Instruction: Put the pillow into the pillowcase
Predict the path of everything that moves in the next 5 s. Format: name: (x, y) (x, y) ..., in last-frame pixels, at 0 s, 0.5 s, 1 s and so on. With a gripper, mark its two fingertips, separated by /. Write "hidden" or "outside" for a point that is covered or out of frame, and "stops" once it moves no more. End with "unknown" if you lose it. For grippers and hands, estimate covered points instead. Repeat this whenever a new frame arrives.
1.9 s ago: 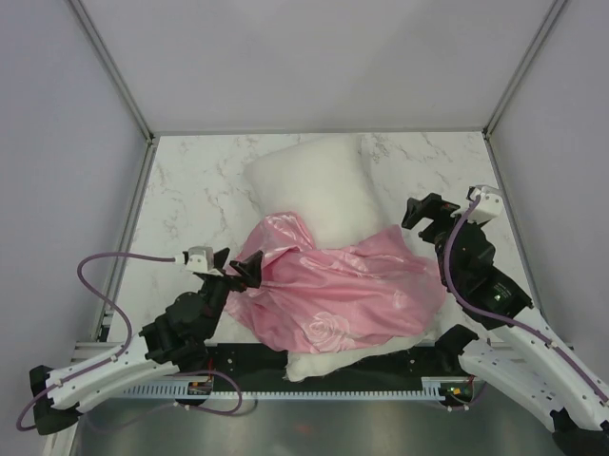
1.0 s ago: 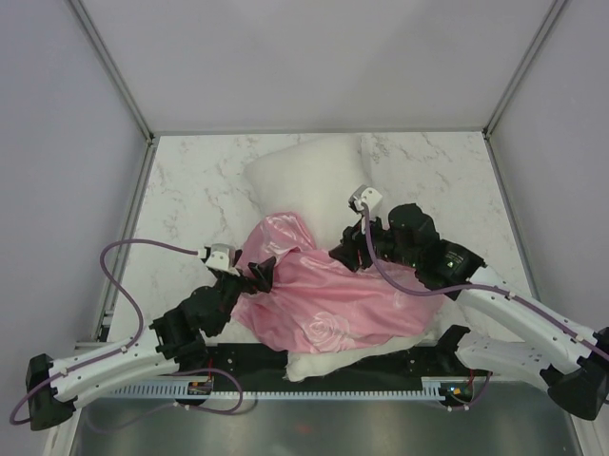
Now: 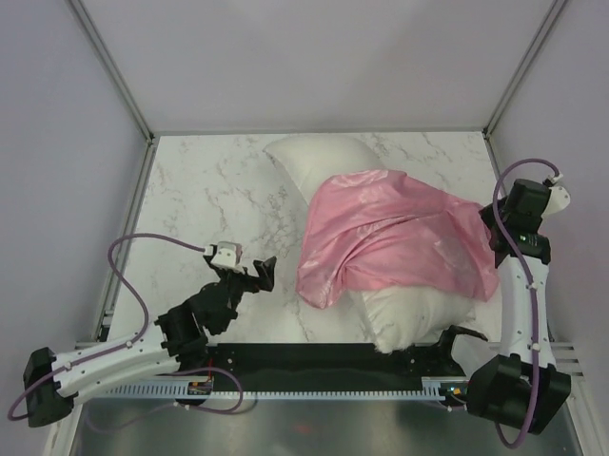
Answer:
white pillow: (376, 242) (380, 234) (400, 194) (411, 167) stops
pink satin pillowcase: (392, 237) (410, 230) (434, 199) (435, 213) (406, 264) (400, 261) (379, 232) (322, 235) (328, 277) (329, 276) (334, 262)
robot's left gripper: (242, 250)/(274, 256) (304, 252)/(331, 267) (363, 163)/(394, 169) (261, 186)/(299, 188) (323, 212)/(350, 235) (350, 219)/(360, 229) (257, 142)/(257, 142) (213, 193)/(243, 191) (230, 229)/(263, 228) (253, 267)/(271, 265) (235, 246)/(235, 246)
robot's right gripper: (491, 210)/(491, 210) (461, 142)/(461, 142) (474, 88)/(474, 88) (449, 126)/(449, 126) (442, 160)/(442, 160) (434, 158)/(434, 158) (355, 133)/(355, 133) (380, 185)/(392, 179) (367, 216)/(399, 210) (357, 252)/(364, 250) (450, 219)/(461, 224)

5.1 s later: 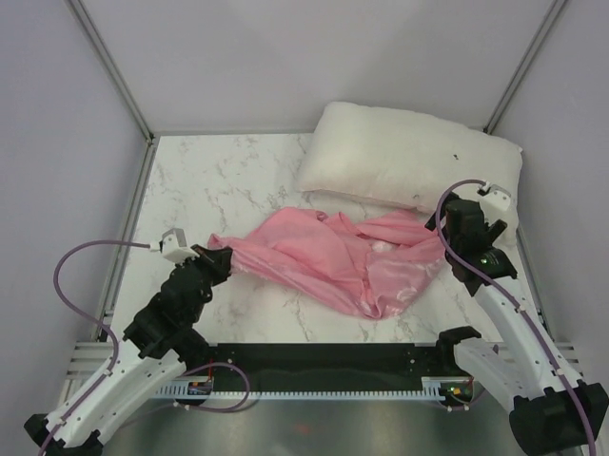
pink satin pillowcase: (335, 258) (323, 260) (319, 261) (321, 262) (319, 266) (319, 267) (319, 267) (317, 271) (309, 274) stops
robot's left gripper: (229, 248)/(229, 248) (212, 256)/(212, 256) (198, 253)/(198, 253) (206, 247)/(206, 247) (178, 234)/(195, 217) (274, 260)/(307, 264) (313, 292)/(341, 304) (322, 335)/(322, 335) (309, 361)/(324, 376) (287, 300)/(316, 309) (268, 263)/(292, 261)
robot's right gripper: (440, 216)/(471, 234) (375, 234)/(405, 237) (375, 263)/(375, 263) (420, 273)/(420, 273) (441, 251)/(460, 268) (357, 238)/(387, 238) (340, 230)/(365, 227) (339, 212)/(339, 212) (329, 193)/(342, 193) (337, 175)/(366, 170) (317, 157)/(337, 150)

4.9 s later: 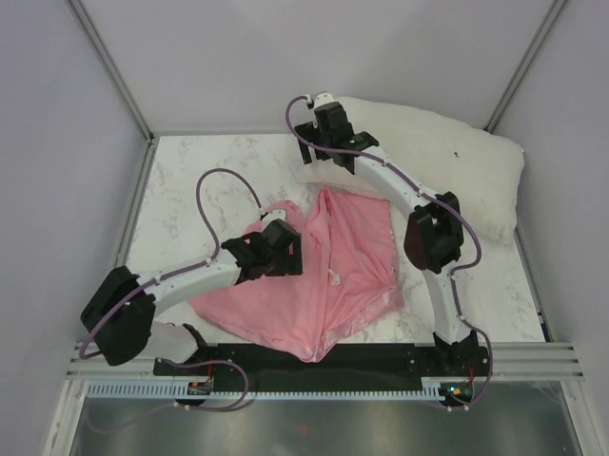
white pillow: (416, 164) (447, 171) (449, 194) (449, 197) (441, 212) (426, 230) (433, 226) (452, 217) stops
pink satin pillowcase: (306, 276) (309, 259) (307, 260) (307, 260) (286, 259) (281, 256) (281, 256) (283, 254) (287, 252) stops
robot's left gripper: (272, 266)/(299, 266) (262, 237)/(280, 232) (262, 225)/(289, 223) (303, 237)/(317, 238) (287, 213)/(287, 213) (287, 220)/(287, 220) (278, 221)/(278, 221) (265, 220)/(273, 219) (303, 211)/(317, 213) (291, 217)/(302, 218) (297, 220)/(297, 220)
robot's right gripper: (309, 152)/(336, 142) (380, 156)/(380, 156) (411, 198)/(411, 198) (423, 205)/(423, 205) (405, 233)/(419, 231) (330, 210)/(360, 196) (330, 232)/(337, 227) (356, 206)/(356, 206) (365, 199)/(365, 199) stops

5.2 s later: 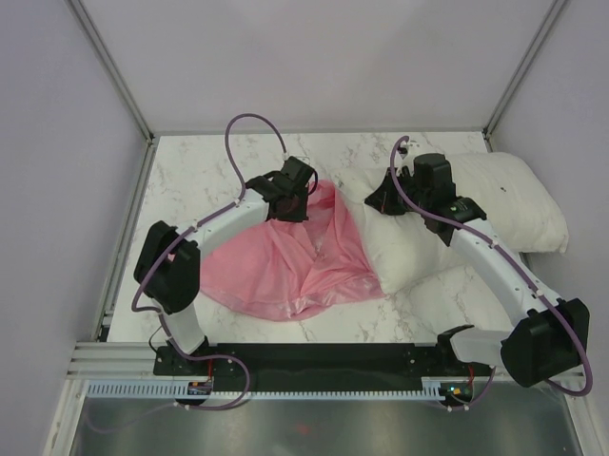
white pillow: (452, 217) (445, 222) (433, 222) (433, 220) (433, 219) (433, 218) (431, 215) (418, 206) (405, 197) (405, 194) (410, 193)
pink satin pillowcase: (288, 255) (286, 260) (269, 260) (265, 257) (264, 255) (264, 253) (262, 251) (254, 245) (245, 239) (243, 235) (243, 231)
robot's left gripper: (299, 219)/(299, 219) (302, 225)/(302, 225) (299, 219)/(299, 219) (308, 225)/(308, 225) (312, 232)/(312, 232) (310, 233)/(310, 233) (303, 228)/(303, 228) (299, 234)/(299, 234) (306, 229)/(306, 229) (292, 218)/(292, 218) (273, 224)/(294, 225)
robot's right gripper: (370, 200)/(370, 200) (357, 216)/(357, 216) (333, 240)/(333, 240) (328, 228)/(328, 228) (324, 199)/(324, 199) (326, 209)/(350, 200) (327, 270)/(356, 254) (341, 228)/(341, 228) (314, 211)/(314, 211) (319, 206)/(319, 206) (327, 203)/(327, 203)

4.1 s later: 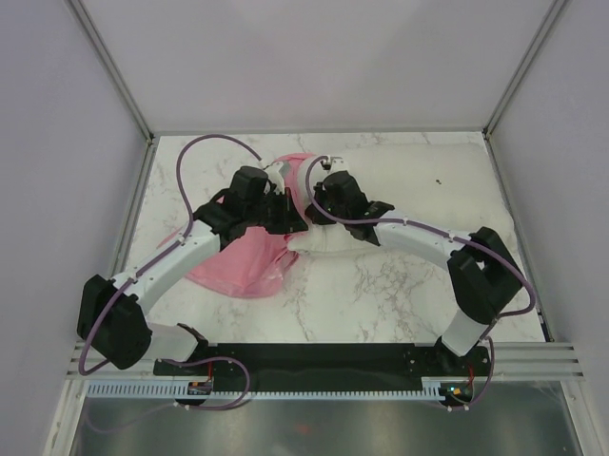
white pillow: (402, 195) (406, 194) (411, 193) (414, 193) (414, 193) (413, 192) (406, 187) (403, 187) (401, 187) (390, 186) (376, 185)
robot's left gripper: (308, 228)/(308, 228) (285, 218)/(285, 218) (271, 220)/(294, 220) (275, 225)/(300, 227) (254, 220)/(263, 219) (284, 233)/(284, 233) (308, 233)/(308, 233) (302, 231)/(302, 231) (306, 230)/(306, 230) (305, 228)/(305, 228) (296, 226)/(296, 226)
robot's right gripper: (311, 210)/(311, 210) (324, 201)/(324, 201) (327, 203)/(327, 203) (327, 203)/(327, 203) (328, 204)/(328, 204) (323, 193)/(323, 193) (310, 189)/(310, 189) (301, 195)/(316, 191) (332, 226)/(356, 209) (313, 220)/(319, 216) (289, 225)/(290, 225)

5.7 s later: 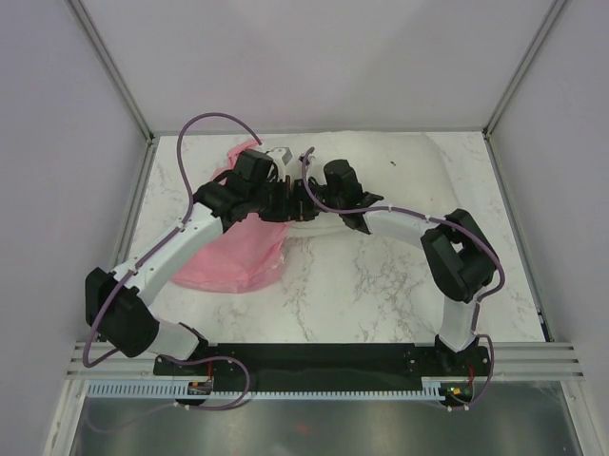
white pillow: (364, 180) (366, 178) (369, 175) (371, 173) (377, 170) (379, 168) (373, 168) (374, 168) (378, 166) (381, 163) (392, 159)
pink satin pillowcase: (233, 232) (234, 234) (235, 236) (236, 238) (238, 235) (239, 232) (231, 231) (232, 231) (236, 234) (239, 234) (249, 226)
robot's left gripper: (300, 218)/(300, 218) (299, 223)/(299, 223) (301, 210)/(302, 210) (282, 199)/(301, 199) (277, 200)/(305, 201) (300, 211)/(300, 211) (278, 199)/(278, 199) (284, 196)/(284, 196) (299, 190)/(299, 190) (298, 192)/(301, 192) (308, 190)/(340, 197)
robot's right gripper: (275, 217)/(276, 217) (274, 220)/(275, 220) (281, 215)/(282, 215) (287, 212)/(288, 212) (290, 211)/(290, 211) (303, 215)/(303, 215) (315, 229)/(327, 221) (310, 255)/(326, 257) (291, 226)/(305, 239) (298, 216)/(298, 216) (325, 216)/(325, 216)

